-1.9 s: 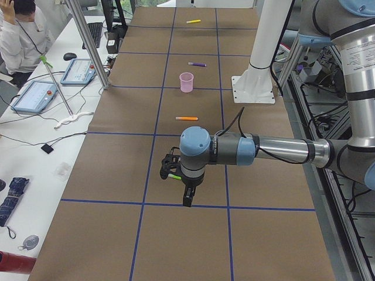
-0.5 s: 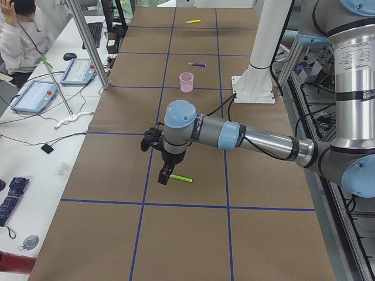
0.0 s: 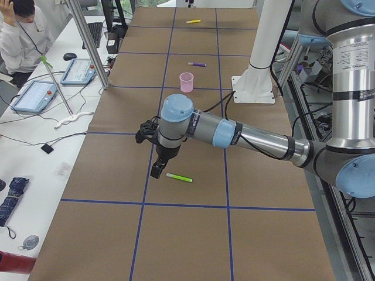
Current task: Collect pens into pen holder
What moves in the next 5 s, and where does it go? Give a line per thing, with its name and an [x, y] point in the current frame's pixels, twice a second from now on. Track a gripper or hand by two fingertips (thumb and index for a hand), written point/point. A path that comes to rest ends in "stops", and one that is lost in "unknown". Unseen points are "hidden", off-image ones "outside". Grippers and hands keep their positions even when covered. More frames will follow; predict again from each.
yellow pen: [193, 22] [193, 22] [193, 22] [193, 22] [193, 22] [193, 22] [193, 21] [191, 21] [184, 18] [173, 24] [170, 37]
human hand on the left: [13, 4]/[8, 0] [13, 4]/[8, 0] [13, 4]/[8, 0] [13, 5]/[9, 0] [15, 5]/[10, 0] [16, 5]/[12, 0] [21, 8]/[16, 2] [22, 9]/[18, 3] [23, 10]/[20, 5] stops
robot's left gripper: [157, 177]/[168, 159] [156, 175]/[168, 158] [155, 174]/[167, 158] [155, 174]/[167, 157] [154, 174]/[166, 157] [154, 174]/[166, 157] [154, 174]/[166, 157] [154, 174]/[167, 157] [154, 174]/[166, 157] [154, 166]/[167, 150] [156, 161]/[170, 146]
robot's right gripper: [189, 8]/[187, 3] [191, 16]/[189, 10] [190, 21]/[189, 16] [191, 22]/[190, 18] [191, 24]/[190, 20] [191, 24]/[191, 22] [191, 24]/[191, 22] [190, 23]/[189, 22] [182, 20]/[182, 19] [169, 23]/[168, 22] [166, 37]/[165, 36]

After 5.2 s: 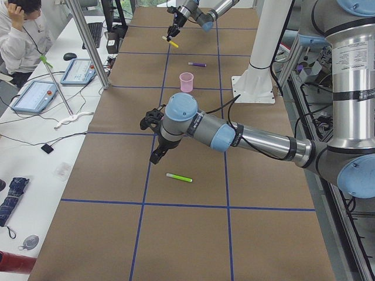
yellow pen: [170, 42] [179, 55] [186, 69] [186, 77] [186, 81] stops
human hand on the left: [23, 12]/[20, 7] [24, 20]/[24, 20] [23, 32]/[26, 36] [13, 77]/[14, 83] [8, 101]/[7, 107] outside outside [11, 98]/[8, 103] [14, 88]/[14, 93] [19, 78]/[21, 82] [23, 68]/[27, 72]
robot's left gripper: [156, 161]/[170, 146] [157, 162]/[171, 146] [157, 162]/[171, 147] [157, 162]/[171, 147] [157, 162]/[171, 147] [160, 168]/[171, 151] [165, 171]/[172, 152] [174, 162]/[179, 144] [169, 160]/[176, 145] [163, 178]/[169, 163] [166, 180]/[173, 166]
robot's right gripper: [167, 42]/[166, 41] [173, 58]/[172, 57] [183, 67]/[182, 66] [182, 71]/[182, 69] [181, 70]/[179, 65] [174, 69]/[171, 62] [167, 53]/[166, 46] [172, 29]/[171, 24] [176, 21]/[175, 15] [180, 21]/[178, 15] [180, 21]/[179, 15]

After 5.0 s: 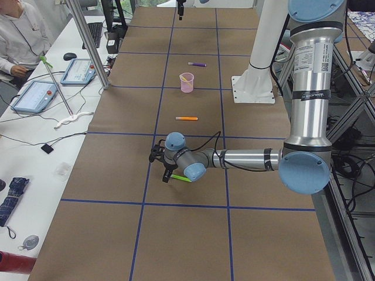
green pen: [179, 177] [179, 177] [179, 172] [179, 164] hidden hidden hidden hidden hidden [186, 79] [187, 81]
human hand on the left: [23, 68]/[28, 71] outside outside outside outside [14, 70]/[19, 75] stops
robot's left gripper: [167, 180]/[173, 166] [170, 177]/[174, 168] [172, 176]/[174, 173] [171, 162]/[173, 159] [164, 111]/[166, 109] [170, 75]/[172, 74] [181, 56]/[183, 55] [179, 56]/[181, 55] [178, 62]/[180, 61] [179, 63]/[182, 61] [176, 65]/[186, 59]

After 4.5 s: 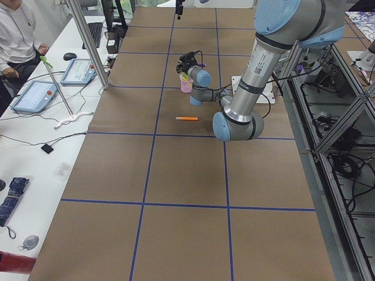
robot's left gripper: [179, 63]/[182, 61] [176, 64]/[186, 59] [176, 67]/[187, 61] [175, 75]/[186, 68] [174, 92]/[184, 83] [175, 99]/[185, 89] stops
robot's right gripper: [179, 20]/[177, 15] [179, 20]/[177, 15] [178, 21]/[176, 15] [179, 23]/[178, 18] [182, 34]/[184, 29] [189, 49]/[192, 43] [191, 62]/[193, 55] [192, 64]/[194, 59] [194, 65]/[195, 61] stops

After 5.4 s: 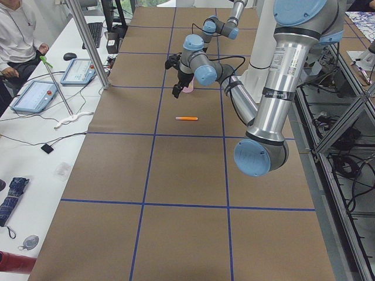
robot's right gripper: [195, 66]/[196, 64] [195, 64]/[195, 63] [186, 59]/[187, 57] [180, 55]/[181, 54] [179, 58]/[179, 56] [176, 63]/[177, 62] [176, 67]/[176, 66] [177, 69]/[177, 67] [179, 70]/[180, 63] [177, 65]/[178, 59] [169, 55]/[172, 50]

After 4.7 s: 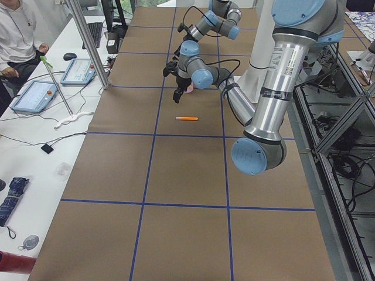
orange pen: [187, 118] [187, 118] [187, 118] [187, 118] [187, 118] [187, 118] [187, 118] [187, 118] [187, 118] [187, 115] [185, 103]
robot's left gripper: [177, 103]/[185, 92] [181, 106]/[187, 95] [181, 111]/[183, 100] [177, 117]/[179, 107] [177, 118]/[178, 110] [177, 119]/[178, 113] [177, 119]/[178, 114] [178, 120]/[179, 115] [179, 120]/[180, 116] [180, 120]/[181, 117] [180, 113]/[181, 110]
robot's right gripper: [173, 60]/[174, 55] [169, 50]/[171, 44] [171, 42]/[171, 36] stops

